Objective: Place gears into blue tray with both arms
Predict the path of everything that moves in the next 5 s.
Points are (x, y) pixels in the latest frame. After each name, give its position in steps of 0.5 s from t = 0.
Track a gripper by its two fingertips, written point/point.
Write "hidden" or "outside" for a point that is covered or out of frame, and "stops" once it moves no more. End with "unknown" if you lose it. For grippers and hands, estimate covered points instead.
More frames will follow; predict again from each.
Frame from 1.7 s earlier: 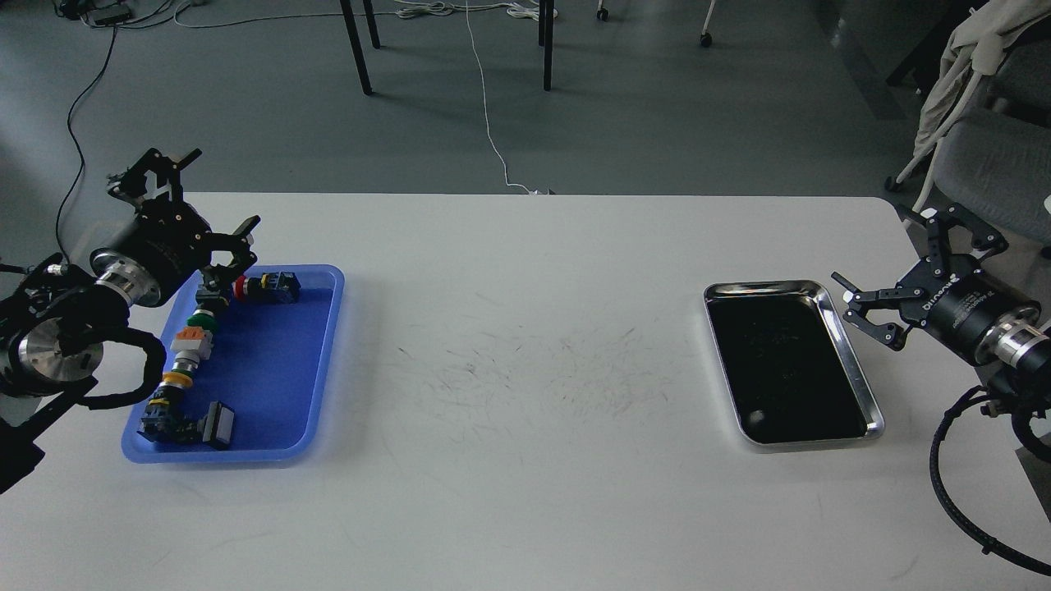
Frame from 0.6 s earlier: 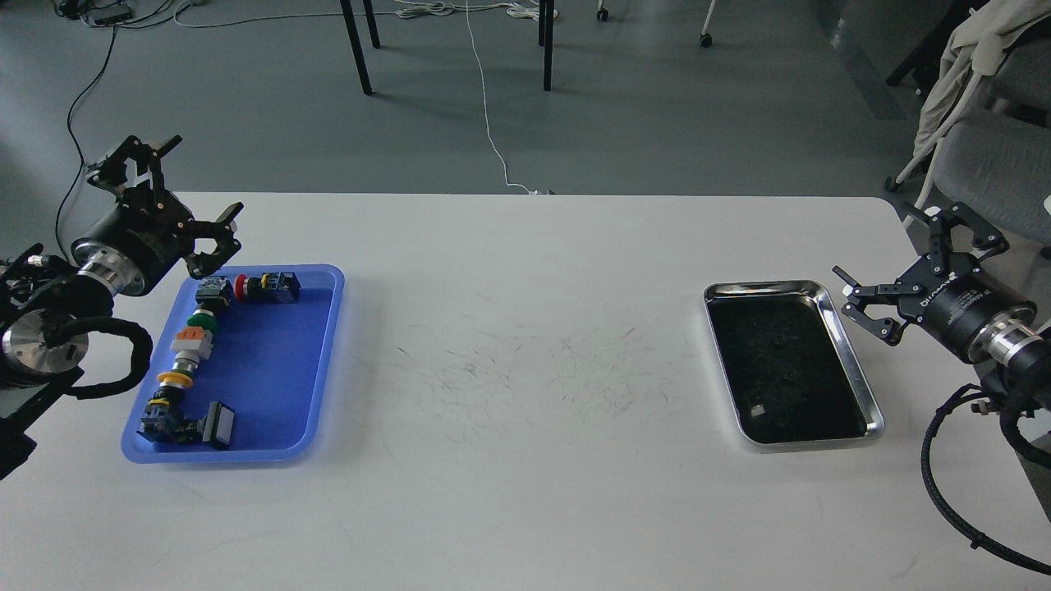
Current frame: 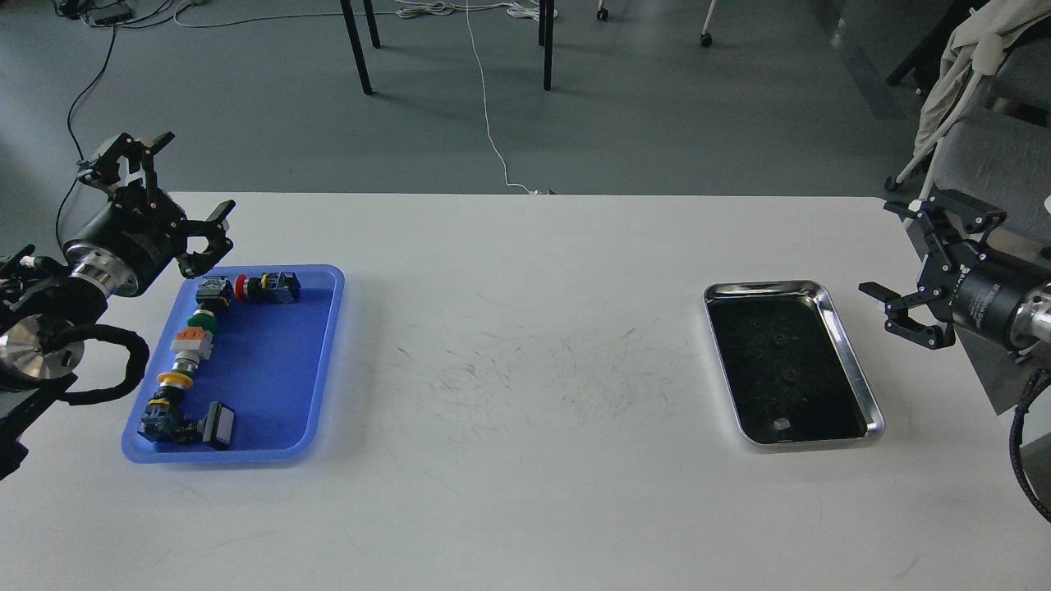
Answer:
small black gear: (780, 338) (780, 338) (780, 338) (780, 338) (780, 338) (775, 338) (769, 332) (751, 333) (701, 296) (638, 248) (540, 230)
robot's left gripper: (165, 141)/(224, 202) (166, 134)/(224, 196) (157, 131)/(215, 193) (159, 129)/(216, 191) (159, 123)/(217, 186) (158, 122)/(217, 185) (157, 122)/(215, 185) (156, 121)/(215, 184) (157, 121)/(215, 185) (161, 124)/(218, 187) (145, 116)/(205, 180)
robot's right gripper: (890, 204)/(866, 278) (839, 289)/(890, 328) (783, 289)/(841, 310) (756, 318)/(810, 328) (750, 333)/(799, 339) (764, 342)/(800, 346) (765, 336)/(794, 339) (757, 340)/(765, 341) (762, 337)/(763, 337) (718, 220)/(719, 221) (520, 242)/(521, 242)

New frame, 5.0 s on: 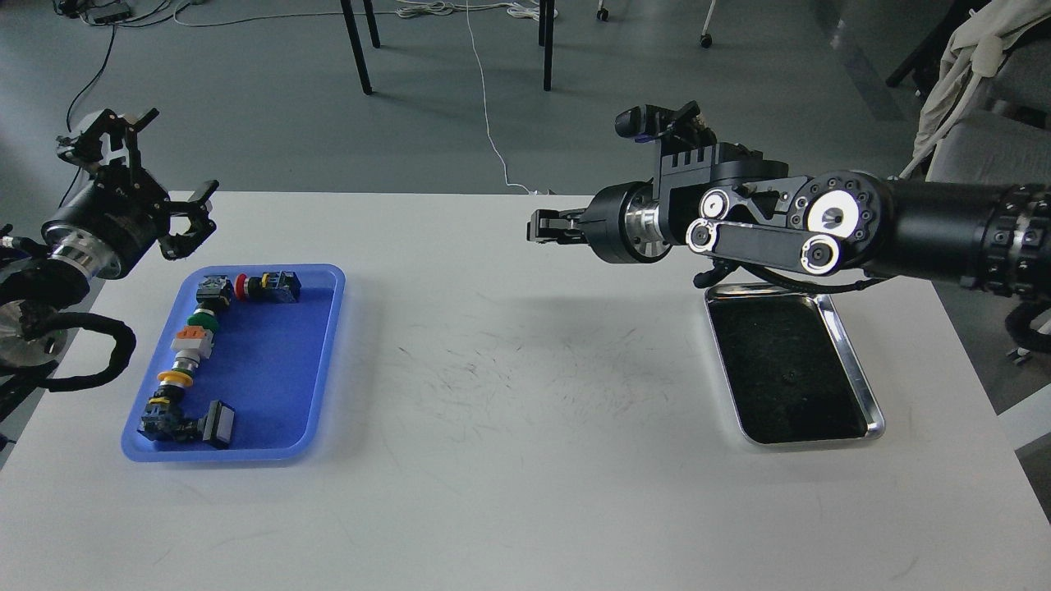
small black gear: (535, 231) (517, 281) (498, 330) (487, 359) stops
robot's left gripper: (144, 116)/(204, 180) (134, 115)/(194, 179) (135, 115)/(195, 179) (139, 116)/(199, 180) (141, 119)/(200, 183) (198, 93)/(234, 167) (414, 223)/(378, 246) (487, 336)/(442, 294) (499, 358)/(464, 326) (499, 363)/(473, 339) (495, 357)/(481, 345)
robot's right gripper: (514, 245)/(515, 245) (497, 294)/(498, 294) (497, 352)/(497, 352) (471, 340)/(509, 354) (456, 230)/(499, 267) (773, 69)/(738, 140) (934, 164)/(866, 217) (922, 177)/(856, 228) (921, 181)/(857, 232) (931, 184)/(866, 235) (933, 181)/(868, 232)

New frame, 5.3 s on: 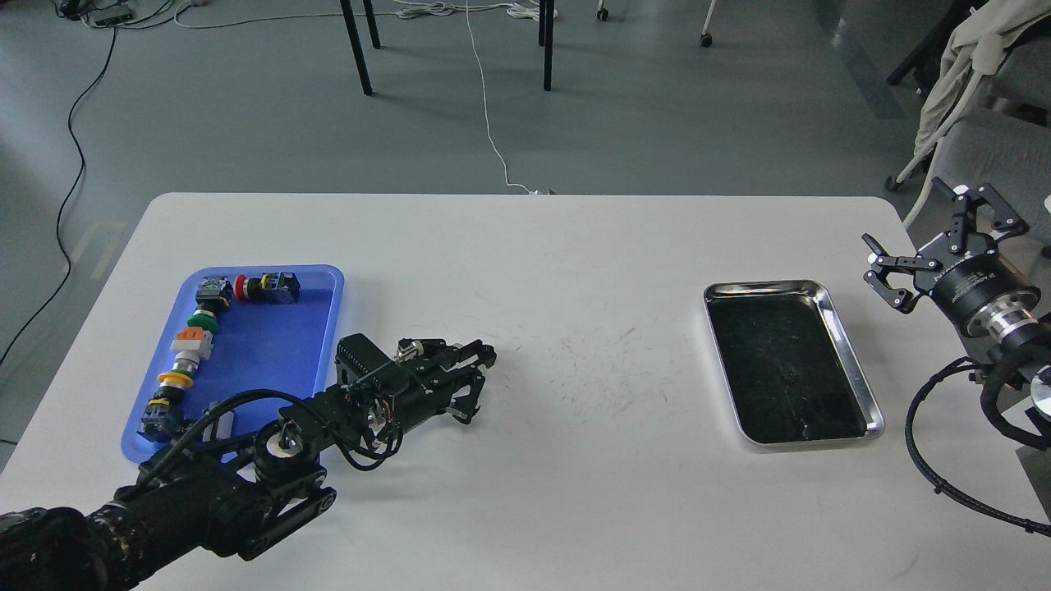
small black gear: (486, 351) (499, 327) (491, 320) (491, 320) (491, 320) (492, 321) (496, 322) (502, 296) (402, 263) (285, 340) (262, 362)
robot's left gripper: (490, 356)/(486, 353) (482, 339)/(473, 330) (507, 354)/(465, 315) (492, 336)/(449, 307) (520, 335)/(477, 307) (510, 329)/(484, 313) (506, 329)/(497, 323) (509, 308)/(501, 303) (414, 265)/(406, 260) (274, 363)/(266, 357) (265, 369)/(249, 357)

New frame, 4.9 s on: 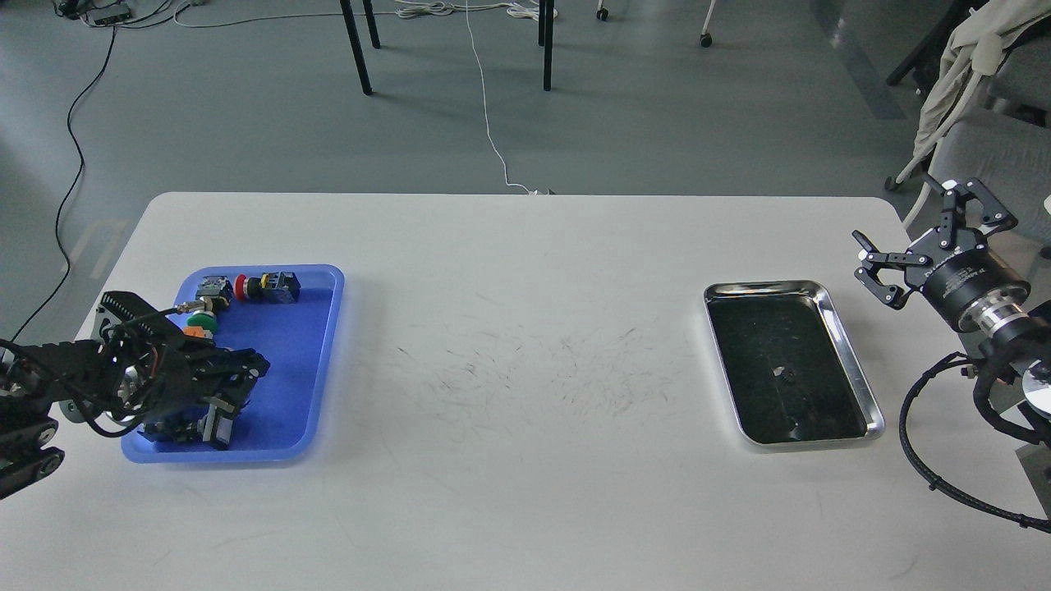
robot's left gripper: (266, 370)/(252, 359) (275, 374)/(241, 349) (297, 330)/(251, 296) (359, 109)/(315, 133) (311, 56)/(324, 126) (276, 63)/(297, 133) (273, 68)/(294, 137) stops
robot's right gripper: (923, 176)/(860, 228) (922, 177)/(859, 229) (922, 177)/(859, 229) (891, 146)/(834, 206) (748, 109)/(755, 176) (700, 327)/(759, 322) (748, 371)/(806, 363) (758, 377)/(812, 370) (764, 381)/(815, 375) (761, 382)/(796, 377) (778, 383)/(783, 383)

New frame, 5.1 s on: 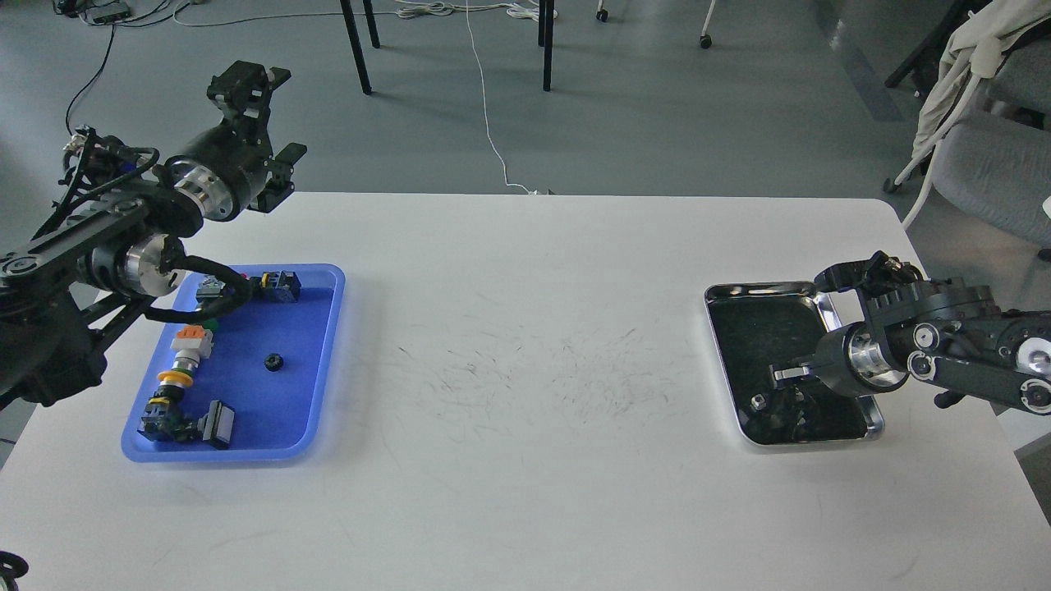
small black gear: (777, 379) (747, 319) (544, 284) (474, 318) (457, 355) (475, 371) (491, 386) stops
robot's left gripper: (277, 75)/(296, 144) (278, 76)/(297, 145) (275, 75)/(293, 143) (268, 69)/(288, 138) (266, 66)/(287, 135) (265, 66)/(286, 136) (267, 70)/(287, 140) (248, 53)/(269, 125) (419, 179)/(389, 219) (525, 371)/(482, 325) (511, 380)/(471, 341)
robot's right gripper: (780, 384)/(782, 384) (753, 319)/(754, 319) (567, 277)/(568, 277) (480, 308)/(481, 308) (468, 361)/(469, 361) (476, 378)/(499, 383) (466, 293)/(517, 316) (646, 70)/(648, 140) (911, 145)/(843, 198) (888, 161)/(821, 212) (884, 154)/(817, 206)

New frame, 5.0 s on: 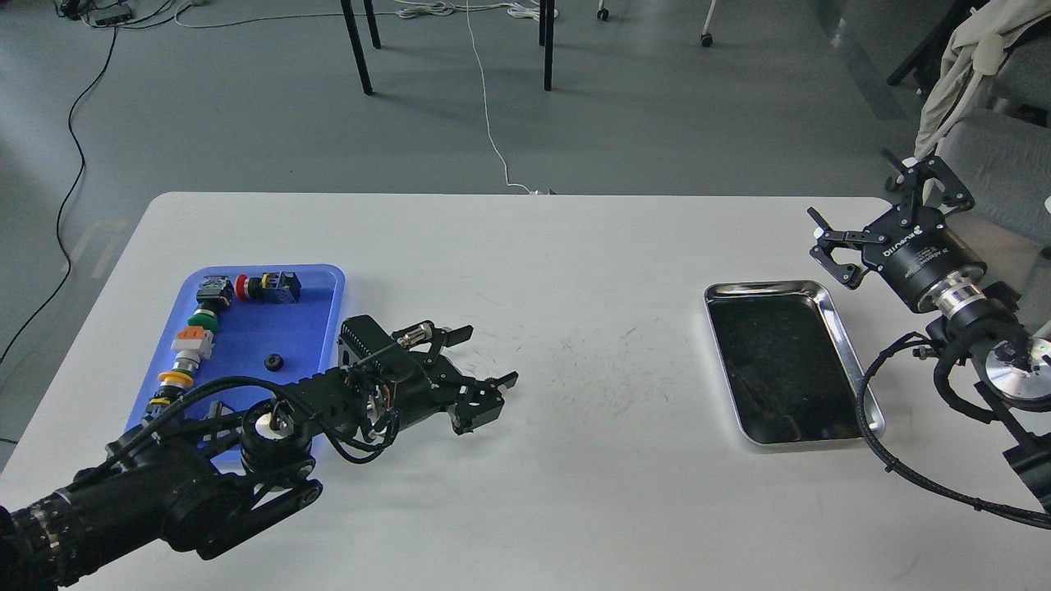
small black gear: (491, 386) (491, 386) (491, 386) (491, 386) (448, 365) (367, 329) (291, 302) (281, 316) (274, 330) (273, 339) (273, 340)
robot's left gripper: (512, 379)/(471, 340) (520, 388)/(490, 360) (513, 390)/(490, 369) (501, 386)/(486, 372) (497, 387)/(493, 384) (414, 303)/(410, 300) (296, 304)/(291, 302) (279, 324)/(272, 322) (281, 337)/(265, 331) (286, 340)/(258, 330) (292, 311)/(238, 297)

